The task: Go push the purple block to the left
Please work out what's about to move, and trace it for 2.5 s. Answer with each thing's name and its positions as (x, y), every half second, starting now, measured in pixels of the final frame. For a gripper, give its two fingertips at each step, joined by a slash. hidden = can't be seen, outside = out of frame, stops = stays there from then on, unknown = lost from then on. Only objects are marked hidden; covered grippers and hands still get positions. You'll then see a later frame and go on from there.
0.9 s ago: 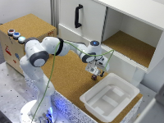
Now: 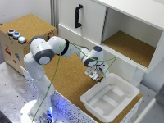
purple block: (94, 77) (94, 77) (93, 77) (92, 76) (89, 73) (86, 71)
gripper: (99, 75)/(99, 75) (99, 77)/(99, 77) (97, 76)/(97, 76) (94, 74)/(94, 74) (92, 71)/(92, 71) (89, 69)/(89, 69)

